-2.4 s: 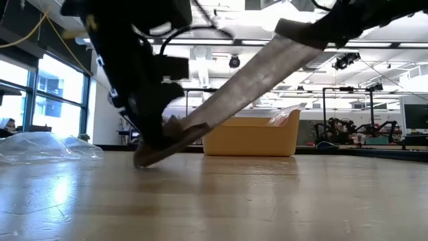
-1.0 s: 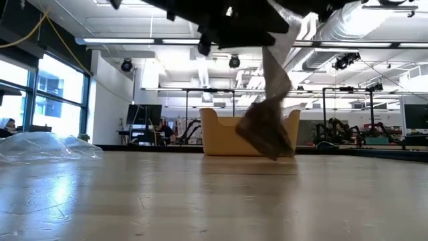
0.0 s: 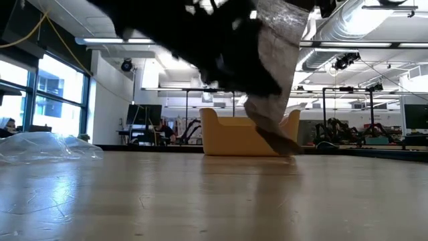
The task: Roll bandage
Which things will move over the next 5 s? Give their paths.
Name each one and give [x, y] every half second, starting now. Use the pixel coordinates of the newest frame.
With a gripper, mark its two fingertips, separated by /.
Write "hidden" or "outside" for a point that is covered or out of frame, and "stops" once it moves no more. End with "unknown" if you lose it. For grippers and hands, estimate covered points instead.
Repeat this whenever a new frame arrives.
tan elastic bandage: [278, 74] [276, 75] [273, 79] [286, 76] [292, 68] [279, 37] [289, 13] hidden hidden [268, 23] [270, 23]
robot's left gripper: [270, 93]/[279, 92] [287, 100]/[299, 99] [260, 158]/[272, 159] [277, 186]/[281, 183] [242, 176]/[242, 176] [269, 123]/[282, 118] [302, 58]/[316, 41] [306, 21]/outside [265, 42]/[288, 25] [254, 43]/[279, 26] [271, 64]/[293, 52]
robot's right gripper: outside outside/[289, 2] [290, 1]/[289, 3] outside outside outside outside outside outside stops

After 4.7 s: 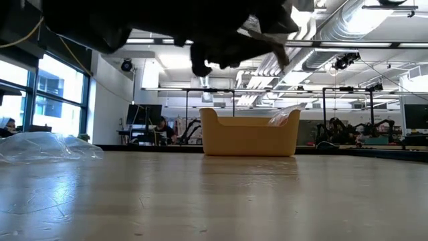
tan elastic bandage: [271, 27] [269, 20] [273, 13] [275, 10] [277, 12] [280, 12] [282, 13] [285, 16] [300, 32] [321, 44] hidden
robot's left gripper: [271, 47]/[295, 29] [266, 72]/[287, 66] [274, 66]/[294, 60] [269, 38]/[289, 28] [271, 40]/[290, 28] [271, 54]/[289, 47] [283, 44]/[295, 40] [291, 57]/[292, 57] [309, 73]/[310, 73] [340, 91]/[341, 91] [331, 89]/[339, 81]

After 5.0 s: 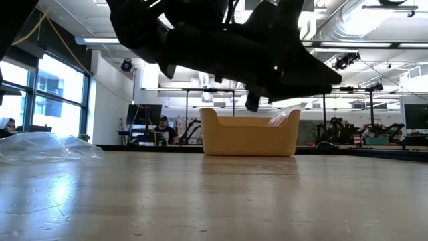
robot's left gripper: [331, 89]/[339, 81] [296, 70]/[311, 67] [287, 13]/[302, 5] [284, 26]/[296, 22] [285, 13]/[299, 9] [284, 5]/outside outside [313, 28]/[314, 28] [278, 14]/[296, 19] [278, 13]/[297, 16] outside

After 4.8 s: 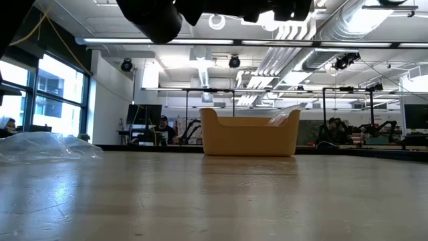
tan elastic bandage: hidden hidden hidden hidden [246, 17] [227, 20] [172, 16] [110, 10] [256, 24] [340, 63] [412, 125]
robot's left gripper: [279, 2]/[299, 3] outside outside [288, 2]/[289, 2] [241, 49]/[241, 49] [209, 35]/[209, 35] [126, 35]/[126, 35] outside outside [173, 67]/[175, 42] [31, 167]/[27, 164]

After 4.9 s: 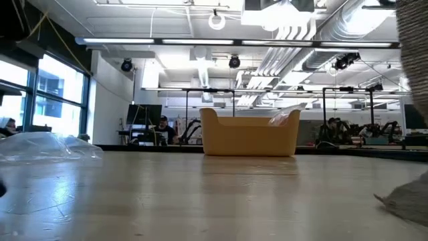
tan elastic bandage: [416, 127] [395, 114] [274, 154] [275, 156] [276, 147] [278, 137] [280, 138] stops
robot's left gripper: outside outside [142, 26]/[143, 26] [153, 46]/[156, 43] [199, 11]/[201, 4] [212, 18]/[216, 10] [213, 37]/[220, 26] [205, 2]/[212, 1] [220, 19]/[226, 16] [223, 20]/[230, 17] [225, 21]/[233, 14]
robot's right gripper: outside outside [205, 71]/[204, 70] [218, 92]/[216, 91] [250, 52]/[245, 53] [256, 28]/[251, 29] [263, 35]/[258, 37] [263, 38]/[257, 39] [262, 38]/[257, 39] [262, 36]/[257, 38] [259, 36]/[254, 38]

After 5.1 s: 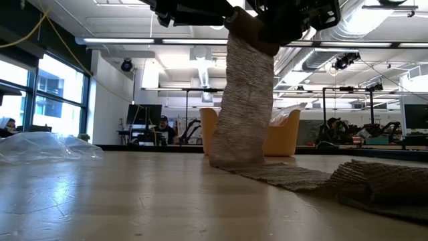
tan elastic bandage: [281, 139] [282, 140] [282, 141] [281, 143] [282, 156] [295, 172] stops
robot's left gripper: [225, 21]/[233, 13] [231, 29]/[239, 19] [234, 27]/[237, 23] [231, 26]/[231, 26] [214, 48]/[214, 48] [200, 64]/[200, 64] [197, 82]/[197, 82] [224, 132]/[224, 132] [238, 136]/[241, 144] [235, 140]/[234, 149] [236, 145]/[236, 150]
robot's right gripper: [259, 37]/[254, 38] [260, 38]/[255, 40] [259, 37]/[254, 39] [252, 45]/[246, 47] [240, 57]/[229, 59] [242, 60]/[231, 63] [324, 117]/[294, 116] [315, 145]/[293, 146] [295, 158]/[276, 160] [294, 157]/[276, 159] [289, 151]/[272, 155]

